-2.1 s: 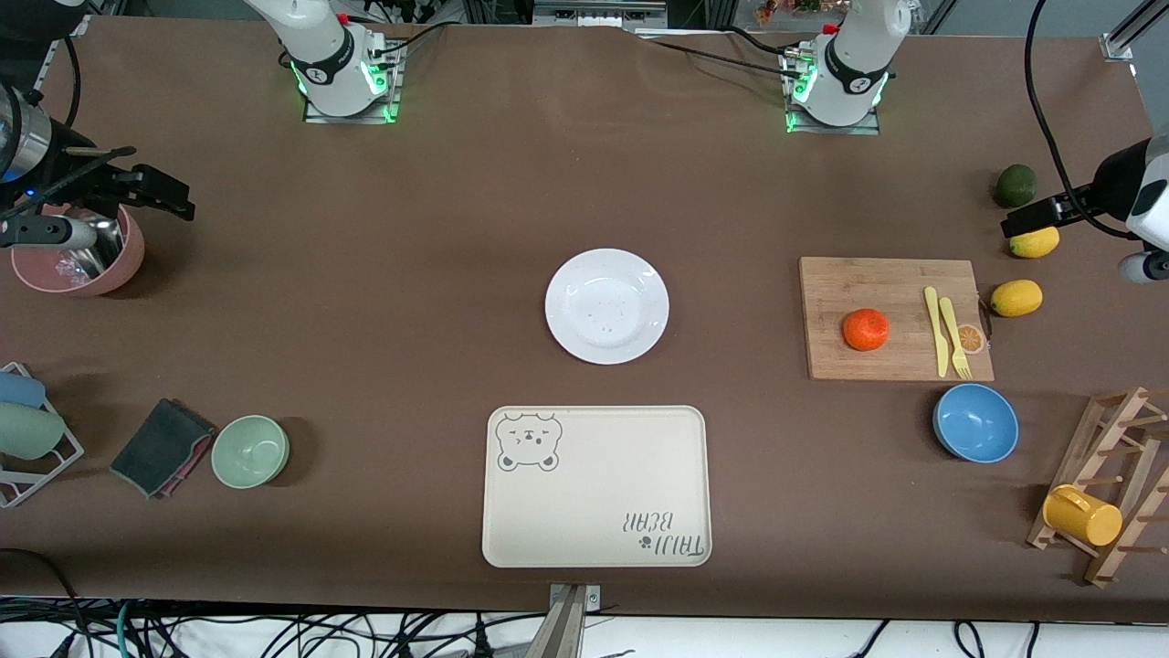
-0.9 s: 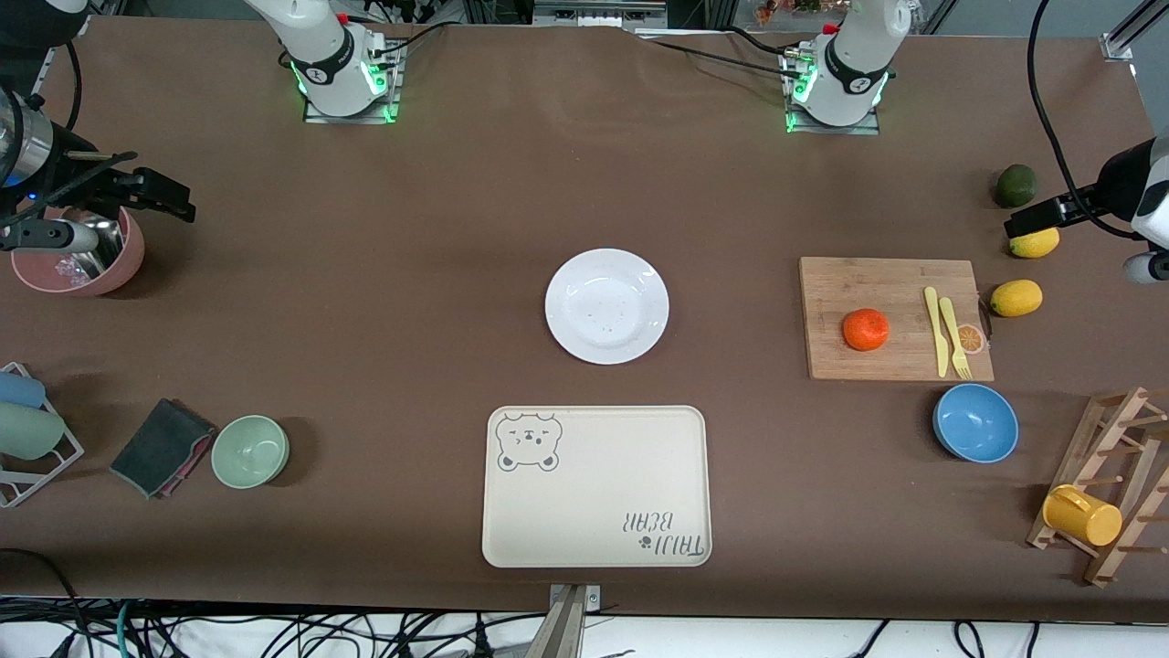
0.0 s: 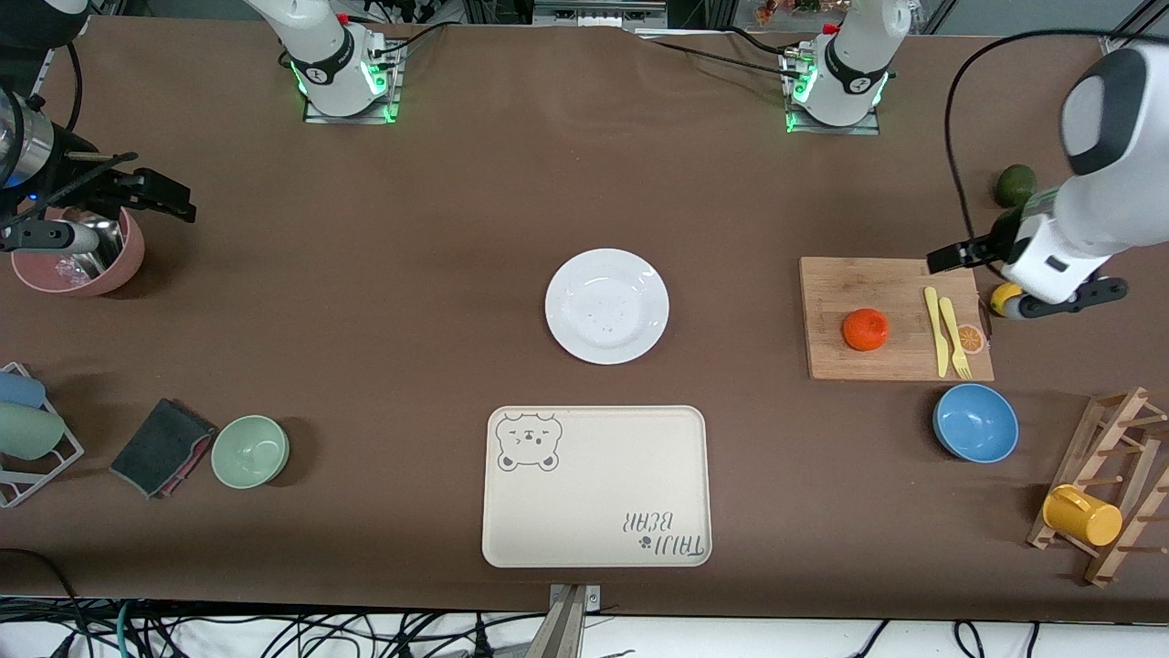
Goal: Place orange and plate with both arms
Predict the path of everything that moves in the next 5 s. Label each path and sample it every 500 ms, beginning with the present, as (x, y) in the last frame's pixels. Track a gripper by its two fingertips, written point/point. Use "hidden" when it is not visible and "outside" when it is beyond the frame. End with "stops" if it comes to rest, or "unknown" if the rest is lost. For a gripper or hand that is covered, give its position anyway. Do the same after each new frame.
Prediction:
orange: (866, 329) (866, 329) (866, 329) (864, 330) (849, 330) (812, 328) (747, 317) (627, 287) (598, 287) stops
robot's left gripper: (932, 265)/(991, 252) (868, 301)/(919, 292) (846, 319)/(894, 312) (835, 328)/(881, 322) (837, 329)/(876, 324) (839, 333)/(876, 329) (725, 306)/(765, 311) (596, 271)/(633, 276) (580, 282)/(620, 284) (665, 295)/(713, 287) (925, 255)/(985, 247)
robot's right gripper: (121, 213)/(190, 215) (122, 214)/(190, 216) (122, 214)/(190, 216) (122, 213)/(190, 216) (122, 213)/(190, 215) (122, 214)/(191, 216) (123, 214)/(191, 216) (126, 216)/(193, 218) (185, 234)/(243, 233) (322, 280)/(367, 275) (437, 296)/(475, 294)

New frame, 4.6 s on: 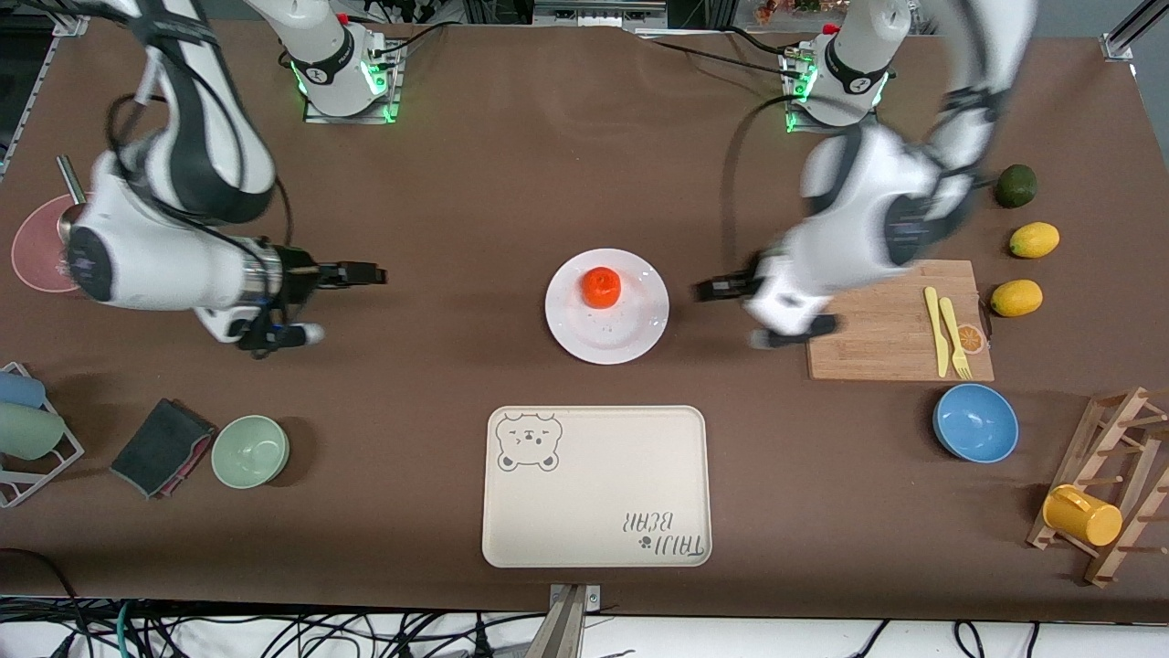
orange: (601, 287) (601, 287) (601, 287) (601, 287) (604, 287) (614, 291) (630, 306) (620, 331) (619, 367) (620, 407) (617, 449)
white plate: (606, 305) (606, 305) (606, 305) (606, 305) (610, 305) (617, 306) (623, 310) (611, 334) (599, 365) (595, 402) (591, 441)
robot's left gripper: (696, 294)/(744, 285) (938, 251)/(999, 243) (1002, 230)/(1068, 219) (1002, 227)/(1068, 215) (1011, 248)/(1079, 236) (1008, 239)/(1076, 227) (1004, 239)/(1073, 227) (1004, 238)/(1073, 227) (1005, 237)/(1073, 226) (1005, 237)/(1073, 226) (1009, 250)/(1078, 238)
robot's right gripper: (336, 282)/(380, 277) (445, 297)/(482, 295) (507, 297)/(542, 296) (524, 303)/(559, 303) (541, 310)/(571, 309) (560, 310)/(563, 310) (564, 311)/(567, 311) (549, 330)/(552, 330) (539, 353)/(541, 353) (528, 394)/(529, 394) (512, 449)/(513, 450)

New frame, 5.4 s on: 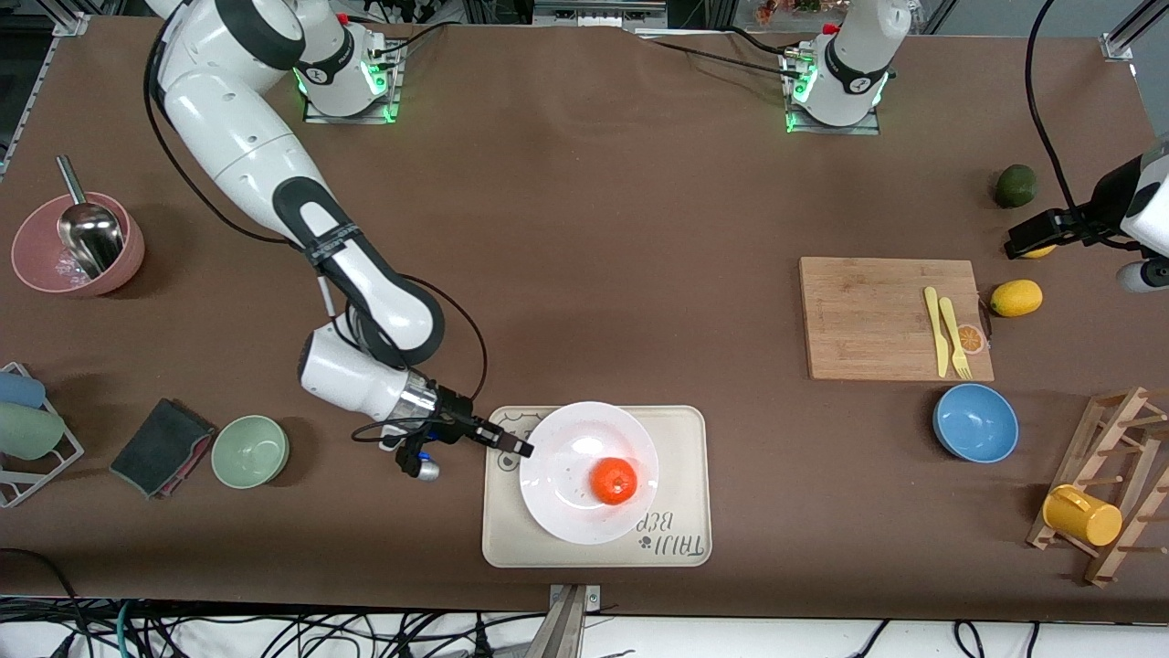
robot's right gripper: (529, 451)/(530, 452) (543, 445)/(545, 445) (530, 462)/(532, 463) (532, 464)/(534, 465) (513, 471)/(535, 476) (467, 449)/(503, 443) (346, 372)/(392, 360) (281, 313)/(337, 298) (222, 235)/(286, 226) (111, 201)/(179, 206) (97, 201)/(165, 210)

